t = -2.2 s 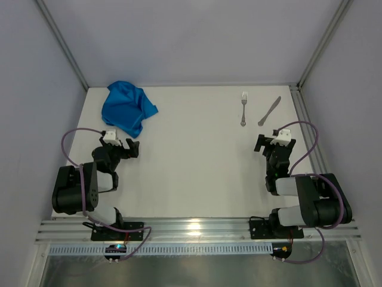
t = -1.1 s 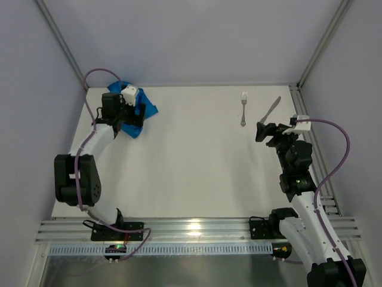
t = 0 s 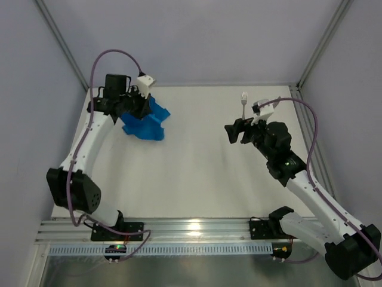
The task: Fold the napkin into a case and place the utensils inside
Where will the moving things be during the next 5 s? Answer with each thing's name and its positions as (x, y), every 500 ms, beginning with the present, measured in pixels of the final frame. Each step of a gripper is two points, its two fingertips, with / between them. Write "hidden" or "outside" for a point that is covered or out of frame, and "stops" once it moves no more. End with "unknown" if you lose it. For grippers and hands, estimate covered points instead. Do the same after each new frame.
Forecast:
blue cloth napkin: (144, 120) (180, 165) (172, 179) (162, 157) (159, 150) (158, 150) (157, 148) (156, 139) (161, 120) (168, 132) (167, 114)
robot's left gripper: (151, 111)/(151, 111) (155, 120)/(155, 120) (149, 143)/(149, 143) (138, 101)/(153, 106) (120, 155)/(130, 168) (115, 169)/(122, 186) (115, 171)/(121, 183) (120, 162)/(120, 162) (99, 110)/(99, 110) (88, 104)/(88, 104) (97, 76)/(97, 76)
robot's right gripper: (227, 125)/(244, 120) (217, 124)/(233, 116) (210, 162)/(224, 156) (215, 171)/(230, 169) (210, 168)/(223, 166) (211, 165)/(211, 165) (205, 159)/(205, 159) (199, 145)/(199, 145) (211, 96)/(211, 96) (247, 99)/(247, 99) (218, 55)/(218, 55)

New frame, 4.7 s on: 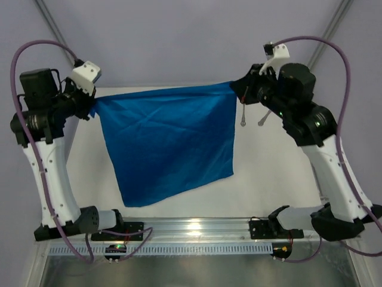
blue cloth napkin: (169, 141) (165, 88) (175, 105) (173, 146) (170, 148) (170, 141) (169, 136) stops
robot's left gripper: (96, 101)/(96, 101) (95, 59)/(95, 59) (113, 117)/(113, 117) (120, 176)/(120, 176) (116, 174)/(116, 174) (122, 132)/(122, 132) (130, 123)/(130, 123) (129, 120)/(131, 121) (115, 99)/(131, 104) (112, 149)/(123, 150) (114, 150)/(121, 151)
robot's right gripper: (232, 84)/(232, 84) (223, 41)/(223, 41) (230, 107)/(230, 107) (224, 173)/(224, 173) (223, 179)/(223, 179) (215, 138)/(215, 138) (218, 130)/(218, 130) (216, 125)/(217, 126) (222, 107)/(231, 111) (220, 129)/(220, 129) (212, 134)/(212, 134)

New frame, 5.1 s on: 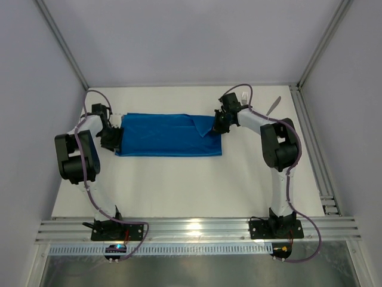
blue cloth napkin: (170, 135) (170, 135) (170, 135) (170, 135) (170, 135) (171, 136) (171, 137) (171, 140) (171, 144) stops
robot's left gripper: (114, 151)/(121, 151) (114, 150)/(120, 151) (114, 151)/(119, 152) (111, 150)/(116, 150) (115, 150)/(119, 150) (117, 151)/(118, 151) (118, 153)/(118, 153) (117, 155)/(117, 155) (115, 162)/(116, 162) (110, 149)/(111, 150) (124, 159)/(124, 160)
robot's right gripper: (211, 134)/(211, 134) (211, 120)/(211, 120) (221, 123)/(224, 124) (218, 144)/(222, 145) (219, 148)/(221, 148) (221, 150)/(224, 150) (221, 152)/(221, 152) (222, 158)/(222, 158) (223, 163)/(223, 163) (220, 148)/(221, 148) (182, 157)/(182, 157)

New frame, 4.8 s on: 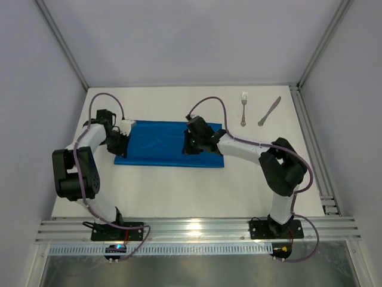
blue cloth napkin: (171, 144) (171, 145) (171, 145) (171, 145) (171, 145) (170, 146) (170, 148) (170, 148) (170, 148) (173, 155) (176, 164)
robot's left gripper: (125, 157)/(126, 157) (123, 163)/(123, 163) (122, 163)/(123, 163) (126, 144)/(128, 145) (163, 153)/(163, 153) (157, 164)/(157, 164) (134, 160)/(136, 161) (108, 160)/(118, 161) (113, 167)/(118, 166) (119, 171)/(119, 171) (115, 184)/(122, 186)
robot's right gripper: (184, 151)/(184, 151) (194, 164)/(194, 164) (221, 165)/(221, 165) (227, 146)/(227, 146) (204, 155)/(204, 155) (209, 162)/(209, 162) (213, 163)/(213, 163) (222, 153)/(228, 154) (222, 164)/(224, 164) (225, 170)/(225, 170) (232, 183)/(237, 184)

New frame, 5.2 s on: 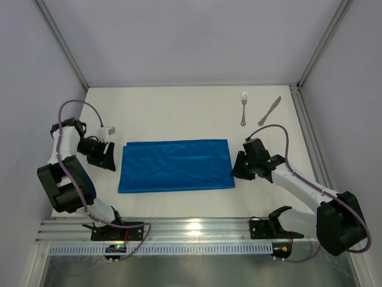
robot's left gripper: (108, 168)/(116, 170) (116, 150)/(122, 151) (119, 148)/(124, 149) (126, 147)/(127, 148) (127, 147)/(127, 147) (126, 143)/(126, 143) (127, 142)/(127, 142) (126, 140)/(126, 140) (122, 140)/(129, 142) (117, 138)/(123, 140) (117, 168)/(123, 170)
robot's right gripper: (231, 174)/(237, 176) (226, 139)/(227, 140) (225, 142)/(230, 142) (227, 142)/(227, 142) (227, 141)/(227, 141) (226, 140)/(226, 140) (227, 140)/(227, 140) (229, 139)/(229, 139) (227, 138)/(231, 139) (230, 140)/(237, 141) (228, 177)/(239, 182)

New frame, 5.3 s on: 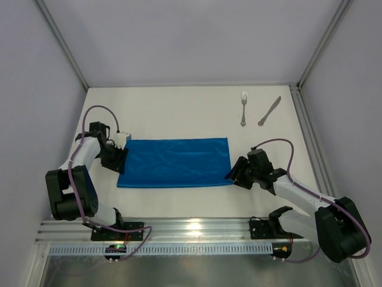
blue cloth napkin: (175, 163) (175, 163) (175, 163) (175, 163) (176, 163) (176, 162) (176, 162) (175, 161) (170, 160) (165, 158) (162, 157)
robot's left gripper: (117, 171)/(124, 173) (118, 171)/(124, 173) (119, 171)/(124, 173) (119, 171)/(124, 173) (119, 171)/(124, 173) (119, 171)/(124, 173) (119, 168)/(125, 169) (126, 165)/(128, 165) (132, 160)/(134, 161) (129, 160)/(133, 161) (129, 163)/(130, 163)
robot's right gripper: (226, 177)/(234, 183) (225, 178)/(231, 183) (230, 178)/(233, 180) (231, 180)/(238, 187) (224, 177)/(229, 185) (228, 176)/(231, 180) (231, 176)/(233, 178) (235, 178)/(235, 178) (230, 168)/(230, 168) (179, 157)/(179, 157) (153, 163)/(153, 163)

